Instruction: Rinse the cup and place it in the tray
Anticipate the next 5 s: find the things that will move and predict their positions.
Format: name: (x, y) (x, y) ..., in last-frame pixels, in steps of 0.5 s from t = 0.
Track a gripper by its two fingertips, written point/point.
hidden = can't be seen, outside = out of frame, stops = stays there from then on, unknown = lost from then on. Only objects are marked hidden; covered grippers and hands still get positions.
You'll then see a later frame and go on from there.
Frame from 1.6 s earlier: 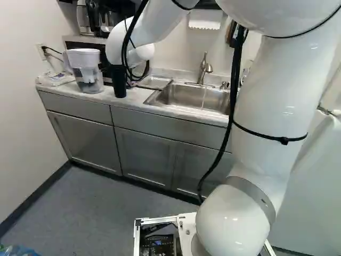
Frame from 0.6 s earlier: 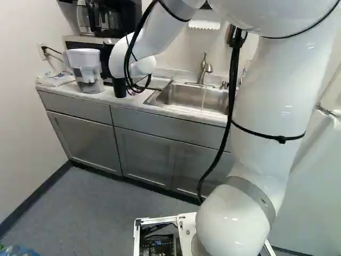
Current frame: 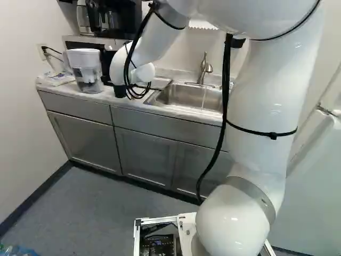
black cup: (119, 81) (119, 81) (119, 81) hidden hidden hidden hidden hidden (121, 78) (129, 77) (136, 75)
robot gripper: (108, 74)/(131, 76) (108, 76)/(131, 78) (109, 78)/(132, 80) (109, 79)/(132, 81) (110, 79)/(130, 81) (111, 79)/(128, 81) (112, 79)/(127, 80) (114, 77)/(128, 79) (115, 76)/(129, 77) (122, 73)/(136, 75) (129, 71)/(144, 73)

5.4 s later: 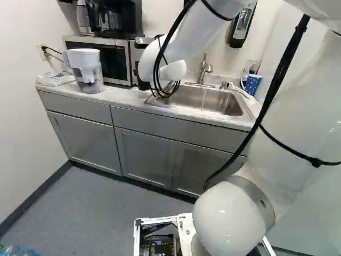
black cup: (143, 74) (152, 74) (161, 74) (169, 75) (177, 78) (184, 82) (192, 84) (199, 85) (205, 87) stops
robot gripper: (136, 70)/(150, 71) (146, 70)/(160, 71) (155, 70)/(169, 72) (163, 71)/(178, 73) (171, 75)/(185, 77) (178, 79)/(192, 81) (186, 80)/(199, 82) (193, 82)/(206, 83) (198, 83)/(212, 85) stops

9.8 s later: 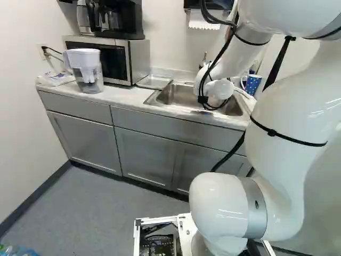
black cup: (204, 89) (204, 89) (204, 89) (204, 89) (198, 87) (191, 82) (187, 76) (186, 71) (185, 67) (181, 63) (179, 62)
robot gripper: (198, 85)/(212, 87) (198, 85)/(212, 87) (198, 85)/(212, 87) (197, 85)/(211, 87) (192, 84)/(206, 85) (185, 79)/(199, 80) (181, 73)/(195, 75) (180, 68)/(194, 70) (179, 64)/(193, 66) (175, 60)/(189, 61) (172, 59)/(186, 62)

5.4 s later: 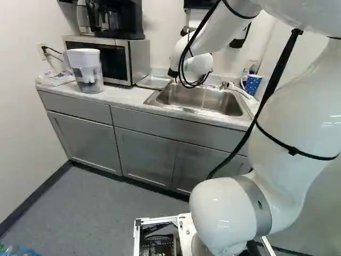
robot gripper: (174, 58)/(186, 63) (175, 56)/(185, 65) (176, 54)/(184, 66) (178, 54)/(182, 67) (180, 53)/(181, 67) (182, 54)/(179, 68) (183, 55)/(177, 68) (184, 55)/(176, 67) (184, 55)/(177, 67) (182, 55)/(178, 68) (180, 54)/(180, 67)

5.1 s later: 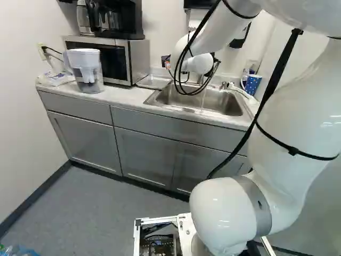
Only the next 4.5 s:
robot gripper: (180, 53)/(180, 67) (179, 54)/(182, 67) (177, 54)/(183, 66) (175, 55)/(185, 65) (174, 57)/(186, 64) (173, 58)/(186, 62) (172, 60)/(186, 61) (169, 60)/(183, 61) (164, 62)/(177, 63) (159, 65)/(171, 66)

